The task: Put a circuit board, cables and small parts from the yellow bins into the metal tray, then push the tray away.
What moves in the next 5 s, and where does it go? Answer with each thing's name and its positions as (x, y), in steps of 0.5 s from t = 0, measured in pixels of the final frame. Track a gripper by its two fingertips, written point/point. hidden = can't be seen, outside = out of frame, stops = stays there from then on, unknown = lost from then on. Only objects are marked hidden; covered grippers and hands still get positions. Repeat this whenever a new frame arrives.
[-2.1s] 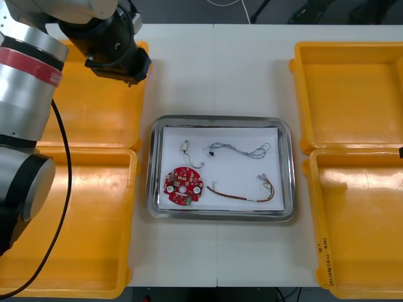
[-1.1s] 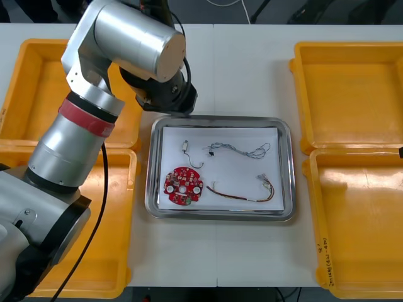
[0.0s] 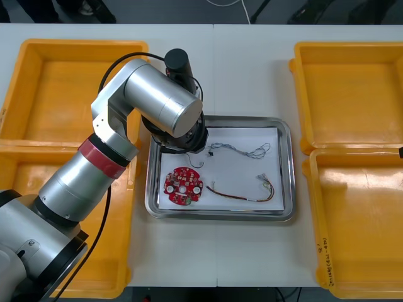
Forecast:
robot's left gripper: (192, 144)/(180, 141) (197, 144)/(179, 141) (199, 144)/(180, 140) (170, 126)/(150, 124) (129, 106)/(109, 106) (94, 96)/(72, 98) (65, 103)/(42, 106) (55, 128)/(32, 131) (51, 147)/(27, 150) (46, 155)/(22, 158) (41, 158)/(17, 160)
robot's right gripper: (401, 154)/outside (401, 154)/outside (401, 154)/outside (401, 154)/outside outside (399, 140)/outside (348, 138)/(369, 132) (292, 159)/(308, 146) (249, 185)/(260, 165) (223, 215)/(229, 192) (224, 230)/(227, 207)

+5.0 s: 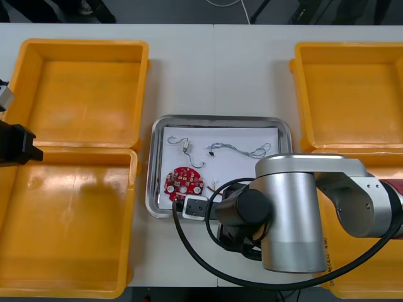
metal tray with white liner: (220, 168) (220, 168) (220, 167) (220, 166) (220, 163) (219, 156) (219, 145) (223, 128) (215, 110) (215, 104) (214, 98)
small silver part with wire: (180, 142) (180, 142) (180, 141) (180, 140) (180, 137) (180, 131) (181, 120) (188, 104) (185, 85) (185, 80) (184, 74)
small silver part with wire: (190, 155) (190, 155) (190, 154) (190, 152) (190, 150) (190, 143) (191, 132) (196, 116) (192, 98) (191, 92) (191, 87)
round red circuit board: (183, 186) (183, 186) (183, 185) (183, 183) (183, 181) (183, 173) (183, 162) (188, 143) (179, 122) (178, 116) (178, 110)
thin grey cable: (239, 150) (239, 150) (239, 150) (239, 148) (239, 146) (239, 139) (238, 130) (242, 115) (237, 103) (236, 97) (235, 91)
red multicolour cable harness: (246, 192) (246, 192) (246, 191) (246, 189) (245, 187) (245, 180) (244, 169) (246, 154) (234, 139) (233, 132) (232, 126)
robot's right gripper: (224, 230)/(227, 207) (218, 229)/(218, 207) (220, 229)/(220, 207) (220, 225)/(220, 206) (219, 214)/(219, 209) (218, 204)/(218, 199) (218, 192)/(218, 187) (220, 173)/(220, 169) (204, 154)/(205, 150) (201, 143)/(201, 141) (203, 136)/(203, 136)

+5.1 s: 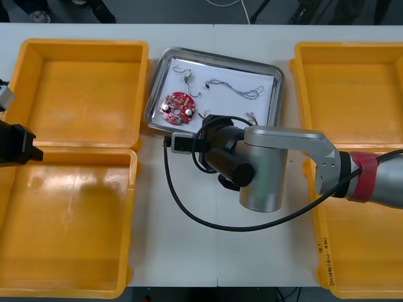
metal tray with white liner: (214, 96) (215, 97) (214, 100) (214, 100) (214, 100) (214, 100) (214, 100) (219, 102) (215, 100) (213, 93) (210, 86)
small silver part with wire: (184, 73) (184, 74) (181, 77) (181, 77) (181, 77) (181, 77) (181, 77) (199, 77) (195, 75) (190, 72) (185, 68)
small silver part with wire: (191, 86) (191, 86) (189, 89) (189, 89) (189, 89) (189, 89) (189, 89) (194, 87) (191, 86) (187, 82) (183, 79)
thin grey cable: (235, 89) (235, 89) (234, 90) (234, 90) (234, 90) (234, 90) (234, 90) (238, 93) (236, 92) (231, 84) (227, 77)
red multicolour cable harness: (232, 125) (232, 125) (233, 126) (233, 126) (233, 126) (233, 126) (233, 126) (236, 129) hidden hidden (230, 109)
robot's right gripper: (203, 136)/(203, 136) (205, 140)/(206, 139) (209, 141)/(209, 141) (211, 163)/(215, 142) (204, 159)/(209, 140) (205, 154)/(209, 135) (206, 150)/(211, 134) (208, 143)/(209, 139) (204, 141)/(205, 137) (210, 132)/(210, 128) (210, 126)/(210, 122)

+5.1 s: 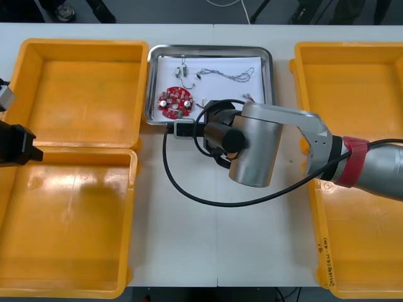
metal tray with white liner: (210, 85) (210, 78) (214, 68) (219, 60) (222, 57) stops
small silver part with wire: (184, 67) (184, 61) (187, 51) (194, 43) (198, 40) stops
small silver part with wire: (182, 78) (182, 71) (186, 62) (193, 53) (196, 49) stops
round red circuit board: (176, 103) (176, 96) (181, 85) (187, 76) (190, 72) stops
thin grey cable: (226, 75) (225, 68) (228, 57) (234, 49) (237, 47) stops
red multicolour cable harness: (230, 109) (230, 101) (235, 89) (241, 80) (243, 77) stops
robot's right gripper: (208, 125)/(209, 121) (210, 117)/(211, 113) (213, 106)/(213, 103) (221, 95)/(221, 92) (222, 92)/(222, 89) (221, 99)/(223, 81) (219, 97)/(222, 78) (213, 115)/(218, 92) (266, 126)/(282, 106) (327, 139)/(351, 130) (383, 142)/outside

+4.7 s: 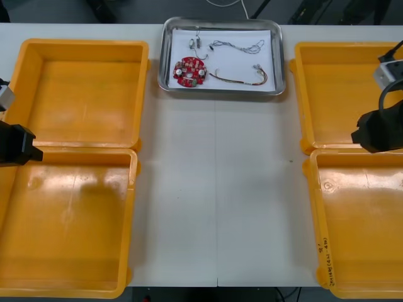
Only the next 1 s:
robot's right gripper: (354, 139)/(379, 135) (393, 151)/outside (391, 161)/outside

